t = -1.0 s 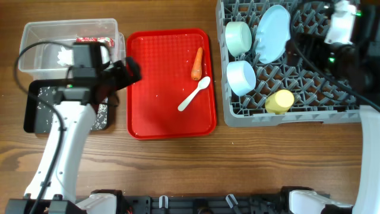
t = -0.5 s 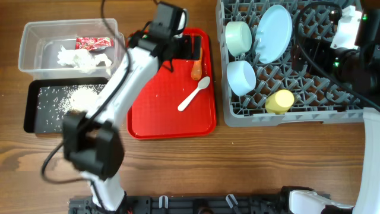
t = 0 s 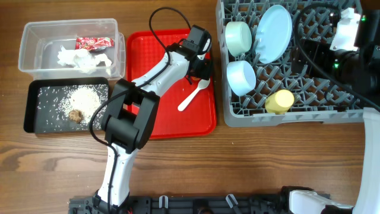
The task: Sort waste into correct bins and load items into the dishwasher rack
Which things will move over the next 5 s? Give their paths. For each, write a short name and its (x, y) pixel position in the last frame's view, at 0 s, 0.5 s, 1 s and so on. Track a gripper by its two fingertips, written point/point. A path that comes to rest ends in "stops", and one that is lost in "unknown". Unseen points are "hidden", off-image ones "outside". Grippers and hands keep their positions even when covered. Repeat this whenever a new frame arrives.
orange carrot: (197, 64) (196, 64) (121, 76) (65, 96) (79, 103) (83, 103) stops
white plastic spoon: (194, 93) (194, 93) (194, 93) (194, 93) (194, 93) (194, 93) (194, 93) (194, 93) (186, 96) (282, 63) (292, 63)
robot's left gripper: (194, 67)/(210, 72) (198, 66)/(199, 66) (164, 58)/(168, 58) (53, 101)/(56, 98) (74, 118)/(78, 104) (71, 102)/(89, 77) (82, 90)/(107, 71) stops
robot's right gripper: (292, 53)/(328, 59) (292, 53)/(328, 59) (292, 53)/(328, 60) (291, 54)/(328, 60) (291, 56)/(327, 62) (238, 57)/(270, 54) (185, 82)/(207, 88) (191, 88)/(203, 93) (185, 94)/(186, 94) (289, 39)/(290, 40) (292, 62)/(292, 63)

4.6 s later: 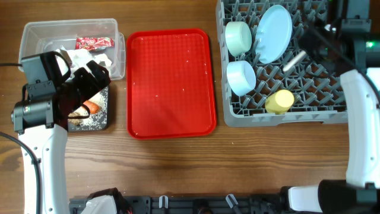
white plastic spoon: (301, 56) (289, 65) (277, 73) stops
robot's left gripper: (83, 90)/(107, 71) (83, 90)/(107, 71) (83, 90)/(107, 71) (83, 90)/(107, 71) (83, 90)/(107, 71) (83, 89)/(107, 71) (83, 89)/(107, 71) (80, 80)/(112, 67) (90, 105)/(119, 102) (96, 116)/(123, 110) (96, 116)/(123, 110)
robot's right gripper: (313, 44)/(314, 45) (286, 65)/(287, 67) (286, 59)/(294, 68) (286, 101)/(322, 103) (283, 87)/(322, 78) (252, 114)/(284, 100) (252, 118)/(283, 105) stops

